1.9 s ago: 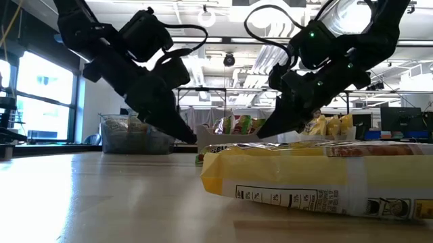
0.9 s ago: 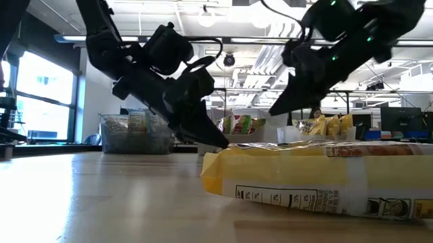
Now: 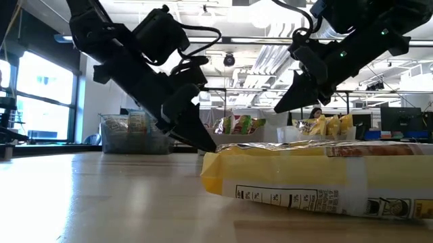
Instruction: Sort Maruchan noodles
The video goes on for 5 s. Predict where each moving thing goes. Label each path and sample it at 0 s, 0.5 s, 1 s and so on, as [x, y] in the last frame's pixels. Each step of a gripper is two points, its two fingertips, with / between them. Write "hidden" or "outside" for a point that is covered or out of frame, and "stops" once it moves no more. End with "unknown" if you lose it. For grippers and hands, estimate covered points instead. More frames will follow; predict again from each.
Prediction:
green Maruchan noodle packet: hidden hidden hidden hidden hidden [272, 138] [271, 135] [269, 134] [262, 133] [245, 132] [227, 129]
robot's left gripper: [210, 149]/[214, 149] [211, 147]/[218, 145] [227, 158]/[234, 155] [247, 158]/[249, 157] [248, 148]/[248, 148] [248, 120]/[248, 120] [250, 117]/[250, 117] [255, 108]/[255, 108] [257, 105]/[257, 105] [259, 103]/[259, 103] [261, 102]/[261, 102]
robot's right gripper: [275, 111]/[275, 111] [275, 110]/[275, 110] [274, 109]/[274, 109] [275, 110]/[275, 110] [276, 111]/[276, 111] [286, 117]/[287, 118] [298, 120]/[307, 136] [272, 119]/[271, 137] [277, 122]/[276, 140] [267, 127]/[267, 145] [240, 127]/[246, 147]

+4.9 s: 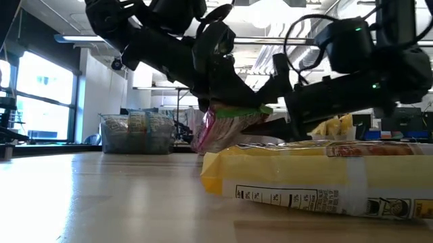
green Maruchan noodle packet: [231, 129] [211, 128] [207, 108] [207, 90] [220, 90] [219, 106] [218, 122] [217, 127] [216, 130] stops
robot's left gripper: [261, 102]/[261, 102] [261, 102]/[261, 102] [205, 73]/[205, 73] [170, 66]/[170, 66] [171, 71]/[171, 71] [170, 73]/[170, 73] [170, 73]/[170, 73] [171, 71]/[171, 71] [170, 73]/[170, 73] [168, 80]/[168, 80] [164, 89]/[164, 89]
robot's right gripper: [243, 127]/[248, 146] [224, 125]/[226, 134] [221, 123]/[222, 127] [211, 69]/[211, 72] [220, 77]/[222, 78] [219, 102]/[221, 103] [215, 116]/[217, 117] [213, 125]/[217, 125] [214, 107]/[222, 107] [221, 113]/[221, 113] [231, 104]/[231, 104]

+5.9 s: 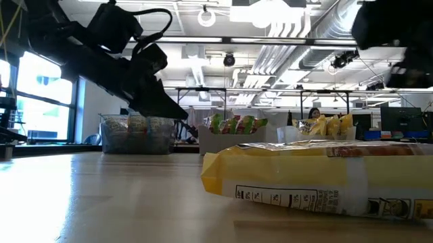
blue Maruchan noodle packet: hidden [396, 148] [334, 149] [245, 150] [224, 153] [216, 153] [209, 153] [206, 153] [206, 153] [203, 151] [202, 151]
robot's left gripper: [187, 117]/[187, 117] [187, 116]/[187, 116] [187, 116]/[187, 116] [187, 117]/[187, 116] [176, 140]/[176, 140] [196, 160]/[196, 160] [231, 102]/[231, 102] [203, 101]/[203, 99] [230, 121]/[230, 118] [233, 145]/[231, 144] [232, 144]/[231, 144]
robot's right gripper: outside outside [353, 155]/[353, 155] [255, 148]/[255, 148] [267, 111]/[267, 111] [278, 146]/[278, 146] [243, 148]/[243, 148] [227, 118]/[227, 118] [266, 97]/[266, 97] stops

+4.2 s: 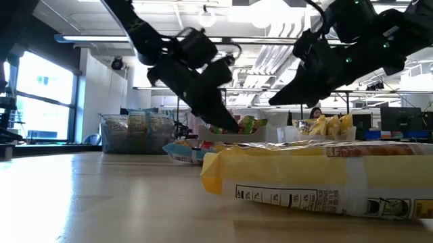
blue Maruchan noodle packet: [206, 153] [202, 150] [203, 152] [201, 148] [207, 140] [215, 132] [222, 118] [227, 97] [224, 83] [226, 82] [224, 74]
robot's left gripper: [237, 130]/[236, 128] [231, 146]/[229, 145] [238, 134]/[238, 133] [232, 155]/[230, 154] [227, 145]/[227, 145] [226, 118]/[226, 118] [230, 92]/[230, 92] [230, 72]/[230, 72] [227, 60]/[227, 60] [227, 60]/[227, 60] [226, 50]/[226, 50]
robot's right gripper: [270, 102]/[270, 102] [268, 99]/[268, 99] [268, 99]/[268, 99] [268, 99]/[268, 99] [270, 104]/[270, 104] [270, 103]/[273, 110] [256, 119]/[262, 132] [221, 126]/[230, 135] [228, 110]/[235, 114] [234, 102]/[246, 109] [233, 99]/[244, 107]

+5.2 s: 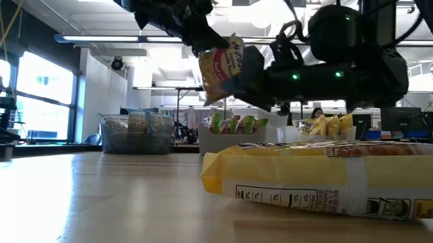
blue Maruchan noodle packet: [223, 69] [222, 66] [223, 63] [222, 58] [211, 47] [207, 48] [208, 49] [209, 45] [210, 41] [214, 55] [222, 70]
robot's left gripper: [227, 47]/[227, 47] [225, 42]/[225, 42] [224, 42]/[224, 42] [223, 37]/[223, 37] [220, 22]/[220, 22] [219, 28]/[219, 28] [218, 32]/[218, 32] [219, 22]/[219, 22] [217, 18]/[217, 18] [203, 40]/[203, 37] [199, 52]/[200, 47]
robot's right gripper: [222, 86]/[234, 95] [224, 83]/[237, 90] [233, 73]/[248, 77] [234, 72]/[249, 77] [219, 60]/[231, 70] [215, 51]/[226, 62] [214, 48]/[224, 64] [203, 45]/[212, 58] [208, 49]/[212, 54] [213, 66]/[217, 68] [232, 84]/[237, 82]

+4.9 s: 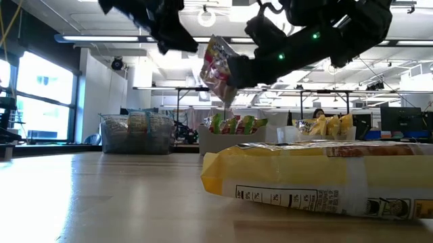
blue Maruchan noodle packet: [221, 71] [226, 66] [216, 49] [212, 47] [210, 47] [209, 48] [207, 49] [206, 49] [190, 59] [171, 75] [152, 91]
robot's left gripper: [196, 50]/[196, 46] [207, 47]/[209, 39] [210, 41]/[215, 28] [206, 41]/[210, 27] [204, 43]/[208, 28] [206, 48]/[210, 33] [204, 49]/[207, 37] [202, 47]/[203, 46] [185, 51]/[185, 51] [145, 52]/[145, 52] [137, 78]/[137, 78]
robot's right gripper: [229, 81]/[233, 80] [239, 79]/[242, 74] [227, 60]/[230, 55] [224, 56]/[225, 51] [223, 58]/[225, 52] [221, 58]/[222, 53] [220, 58]/[222, 53] [220, 59]/[222, 52] [227, 69]/[229, 64] [204, 93]/[204, 93] [219, 80]/[219, 80]

